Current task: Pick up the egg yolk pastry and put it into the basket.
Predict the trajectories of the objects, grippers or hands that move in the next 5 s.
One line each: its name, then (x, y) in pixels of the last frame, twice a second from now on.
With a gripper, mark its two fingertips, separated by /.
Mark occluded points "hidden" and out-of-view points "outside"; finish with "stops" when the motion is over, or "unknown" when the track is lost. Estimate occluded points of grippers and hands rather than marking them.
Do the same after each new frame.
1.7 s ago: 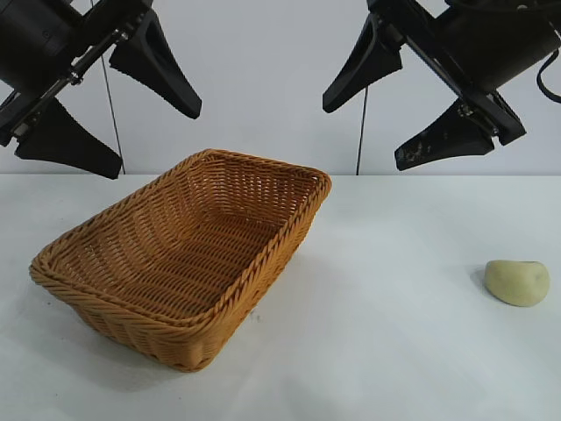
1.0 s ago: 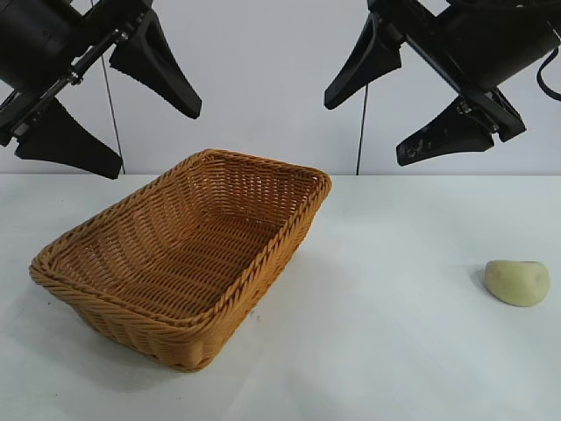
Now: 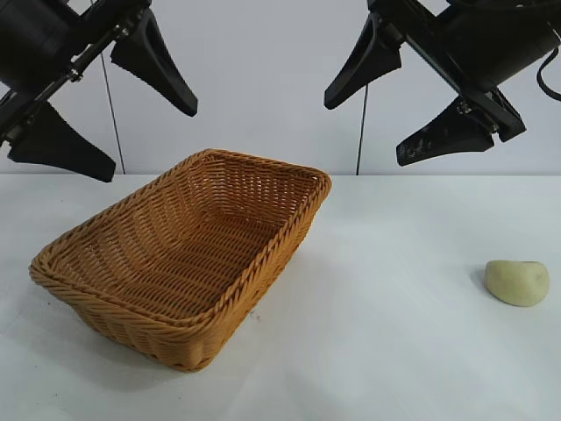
brown wicker basket: (184, 256) (184, 256) (184, 256) (184, 256) (184, 256) (184, 256) (184, 256) (187, 256) (190, 244) (197, 215) (219, 216)
left gripper: (110, 177)/(194, 111) (64, 195)/(153, 132) (18, 212)/(113, 152) (19, 270)/(112, 200) (51, 354)/(137, 267) (72, 365)/(144, 288) (87, 359)/(135, 302) (102, 344)/(117, 314) (99, 315)/(108, 291) (87, 264)/(96, 242) (89, 239)/(105, 228)

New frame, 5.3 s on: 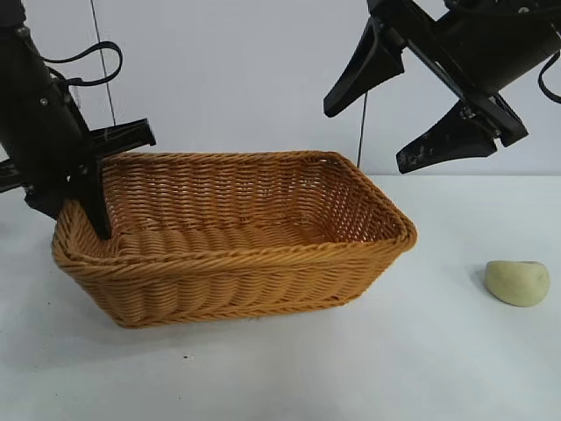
brown wicker basket: (230, 238) (241, 236) (253, 255) (259, 263) stops
left gripper: (81, 232)/(106, 237) (99, 222)/(122, 227) (113, 244)/(136, 251) (120, 253)/(142, 261) (95, 266)/(173, 251) (77, 236)/(159, 221) (52, 185)/(134, 180) (2, 176)/(41, 171) (0, 101)/(3, 94) outside outside

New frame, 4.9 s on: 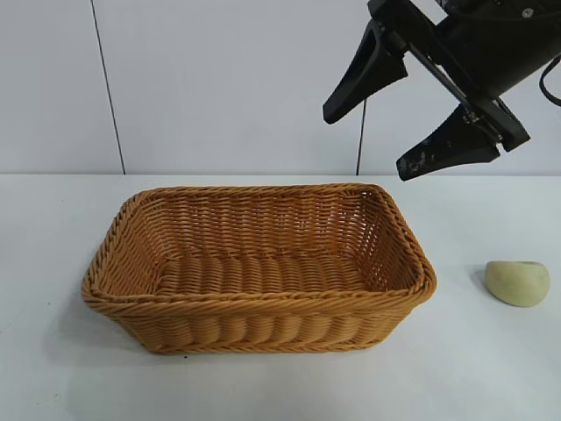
pale yellow egg yolk pastry: (517, 282) (517, 282) (517, 282) (517, 282) (517, 282) (517, 282) (517, 282) (517, 282) (522, 277) (534, 201) (530, 133)
right gripper: (326, 119)/(400, 175) (326, 119)/(400, 175) (332, 123)/(406, 173) (388, 123)/(470, 149) (448, 146)/(535, 155) (479, 189)/(559, 196) (488, 234)/(559, 241) (482, 270)/(555, 279) (500, 282)/(545, 279) (517, 210)/(552, 200) (513, 144)/(549, 132)

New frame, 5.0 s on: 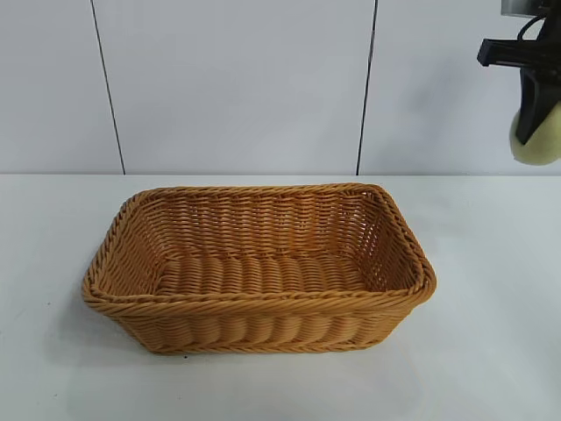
pale yellow egg yolk pastry: (538, 132) (435, 142) (346, 185) (278, 248) (275, 271) (274, 278) stops
right gripper: (522, 143)/(558, 132) (418, 153)/(454, 136) (331, 196)/(363, 176) (263, 257)/(295, 236) (245, 261)/(312, 241) (236, 180)/(316, 164) (280, 131)/(356, 120) (427, 108)/(504, 105) (464, 104)/(543, 105) (527, 128)/(558, 130) outside

